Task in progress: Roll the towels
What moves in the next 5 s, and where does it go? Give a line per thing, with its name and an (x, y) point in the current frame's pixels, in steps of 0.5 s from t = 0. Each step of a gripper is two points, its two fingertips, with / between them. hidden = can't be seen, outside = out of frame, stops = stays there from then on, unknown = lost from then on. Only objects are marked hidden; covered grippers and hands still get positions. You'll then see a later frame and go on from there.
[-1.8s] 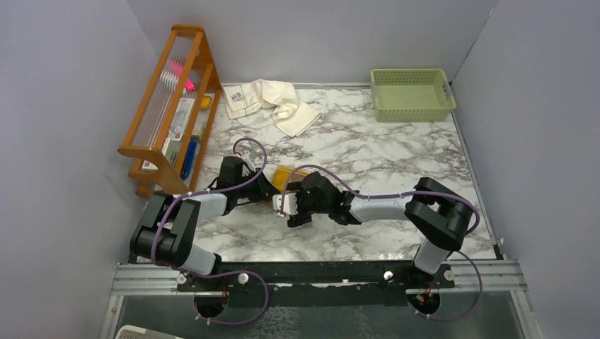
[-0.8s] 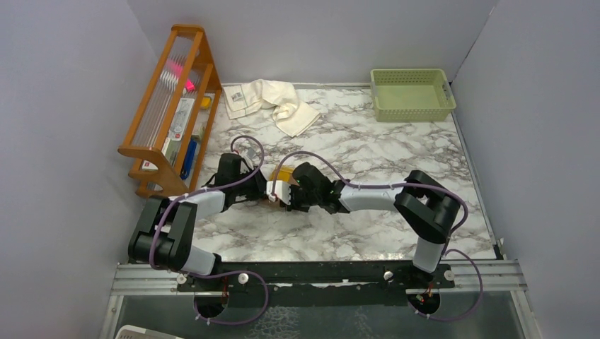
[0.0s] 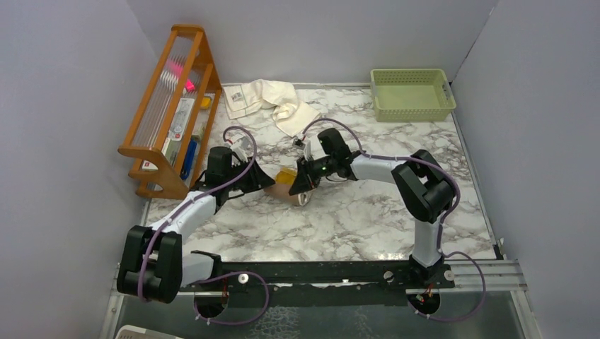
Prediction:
brown and yellow towel: (289, 188) (289, 189) (289, 189) (291, 188) (292, 188) (292, 188) (292, 188) (289, 187) (287, 184) (294, 178) (298, 179)
robot's left gripper: (271, 181)/(274, 181) (281, 183)/(284, 182) (284, 186)/(286, 185) (288, 185)/(289, 184) (288, 184)/(289, 184) (288, 184)/(289, 184) (288, 185)/(290, 184) (289, 184)/(290, 184) (269, 167)/(272, 166) (265, 175)/(269, 173) (283, 182)/(291, 178)
robot's right gripper: (289, 193)/(290, 192) (291, 197)/(292, 197) (293, 195)/(294, 195) (298, 177)/(307, 160) (288, 195)/(295, 171) (294, 207)/(295, 182) (292, 210)/(291, 188) (292, 203)/(291, 194) (291, 196)/(292, 191) (297, 174)/(299, 171) (302, 182)/(303, 181)

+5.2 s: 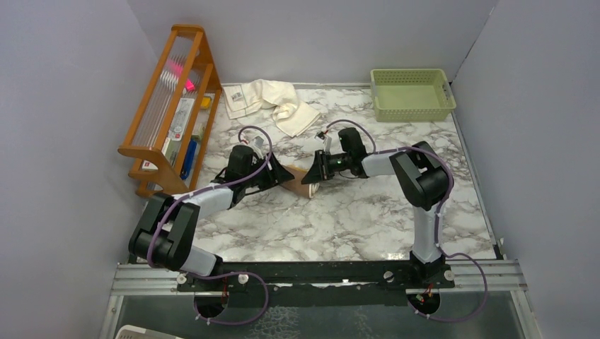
robot's left gripper: (284, 181)/(294, 176) (292, 175)/(294, 174) (298, 169)/(298, 169) (298, 175)/(298, 175) (298, 175)/(298, 175) (298, 175)/(298, 175) (295, 175)/(296, 174) (284, 166)/(289, 164) (294, 173)/(305, 168) (291, 182)/(302, 167) (298, 182)/(305, 168)
robot's right gripper: (302, 182)/(304, 182) (303, 182)/(304, 182) (303, 182)/(305, 182) (301, 179)/(311, 168) (296, 204)/(300, 176) (298, 198)/(300, 176) (300, 184)/(301, 180) (305, 178)/(307, 175) (306, 180)/(308, 177) (307, 180)/(308, 178) (305, 184)/(307, 182)

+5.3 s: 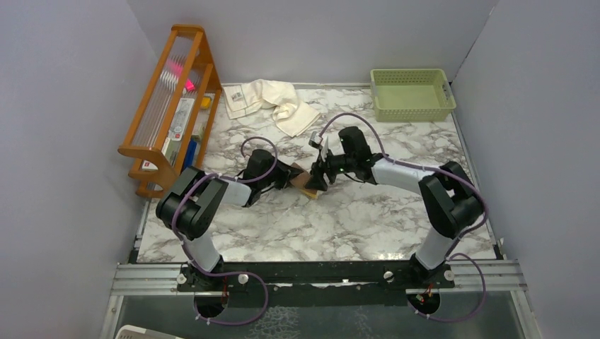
brown and yellow towel: (305, 181) (290, 147) (289, 119) (297, 110) (300, 109) (302, 115) (302, 114) (345, 74) (382, 70) (390, 91) (389, 96)
robot's left gripper: (300, 173)/(301, 171) (280, 136)/(282, 134) (278, 112)/(279, 110) (291, 103)/(291, 102) (292, 105)/(292, 103) (297, 112)/(298, 110) (295, 112)/(296, 110) (288, 100)/(298, 93) (277, 118)/(302, 120) (272, 134)/(297, 139) (274, 141)/(298, 145)
robot's right gripper: (305, 186)/(309, 173) (335, 135)/(347, 133) (311, 124)/(315, 126) (304, 128)/(308, 132) (298, 113)/(302, 119) (300, 101)/(302, 107) (300, 99)/(301, 101) (359, 59)/(362, 60) (377, 52)/(381, 50) (382, 76)/(386, 74) (378, 91)/(382, 90)

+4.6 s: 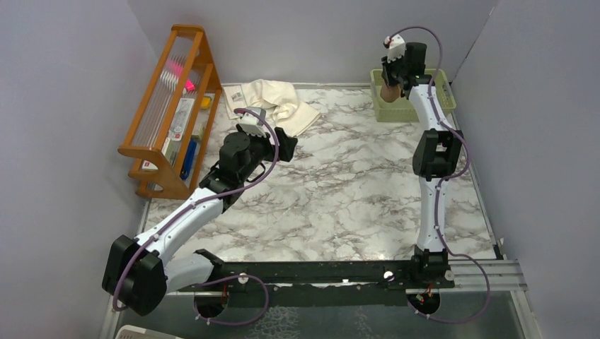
brown and yellow towel: (390, 91) (389, 97) (385, 97) (384, 97) (383, 96) (382, 96) (382, 96) (381, 95) (376, 95) (373, 95) (370, 95)
green plastic basket: (412, 95) (412, 95) (405, 96) (404, 96) (403, 96) (402, 96) (402, 96) (402, 96) (399, 96) (396, 95) (393, 95)
robot's left gripper: (272, 135)/(297, 139) (274, 142)/(298, 147) (275, 145)/(299, 149) (276, 147)/(300, 151) (277, 148)/(300, 151) (277, 150)/(300, 153) (277, 152)/(300, 155) (278, 154)/(301, 157) stops
robot's right gripper: (382, 76)/(386, 75) (377, 94)/(381, 93) (368, 94)/(388, 86) (364, 83)/(384, 77) (369, 79)/(388, 75) (392, 72)/(397, 72) (393, 91)/(394, 91) (396, 96)/(397, 96) (378, 99)/(379, 99) (369, 95)/(371, 95) (382, 93)/(384, 92)

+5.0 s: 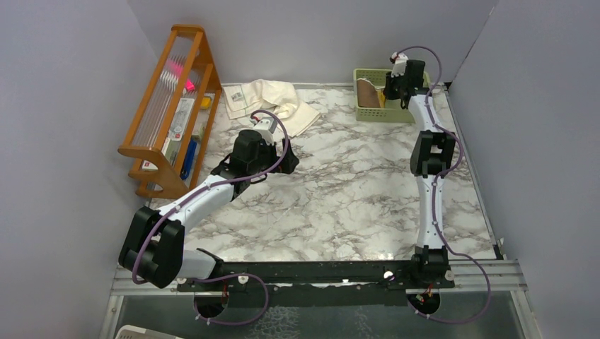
brown and yellow towel: (369, 95) (361, 95) (353, 95) (348, 95) (348, 96) (348, 96) (348, 96) hidden (379, 95) (396, 96) (398, 96)
cream towel: (273, 103) (273, 103) (273, 103) (273, 103) (273, 103) (273, 103) (275, 105) (273, 122) (282, 140) stops
green plastic basket: (393, 95) (385, 95) (377, 96) (371, 96) (370, 96) (370, 96) (370, 96) (370, 96) (393, 94) (417, 94) (420, 94)
robot's left gripper: (276, 157)/(298, 161) (275, 158)/(298, 161) (276, 158)/(298, 162) (273, 161)/(296, 164) (258, 123)/(282, 124) (264, 108)/(286, 109) (287, 125)/(289, 125) (284, 156)/(284, 156) (320, 176)/(321, 176) (326, 150)/(327, 150) (318, 136)/(318, 136)
robot's right gripper: (382, 93)/(385, 92) (386, 98)/(387, 97) (368, 100)/(369, 100) (353, 103)/(367, 97) (366, 66)/(389, 57) (357, 109)/(375, 104) (336, 104)/(356, 102) (299, 96)/(318, 92) (321, 93)/(342, 89) (350, 103)/(373, 92) (329, 174)/(342, 149)

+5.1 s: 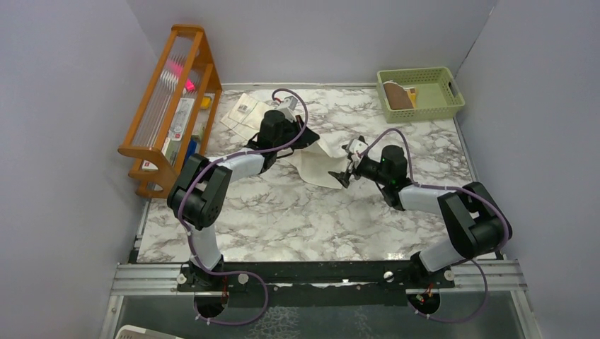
cream towel: (286, 140) (286, 140) (286, 140) (296, 137) (312, 135) (328, 133) (328, 133) (328, 133) (328, 133) (323, 134) (323, 126)
robot's left gripper: (318, 136)/(318, 136) (319, 138)/(319, 138) (318, 138)/(318, 138) (272, 112)/(285, 111) (253, 123)/(266, 119) (254, 123)/(264, 119) (249, 125)/(260, 122) (250, 126)/(258, 124) (253, 124)/(253, 124) (238, 102)/(238, 102) (218, 105)/(218, 105)
robot's right gripper: (328, 171)/(341, 147) (326, 157)/(333, 143) (327, 150)/(328, 148) (351, 124)/(352, 123) (380, 111)/(381, 111) (375, 118)/(376, 118) (371, 121)/(372, 121) (370, 120)/(371, 120) (368, 123)/(369, 123) (373, 113)/(374, 113) (401, 99)/(402, 99)

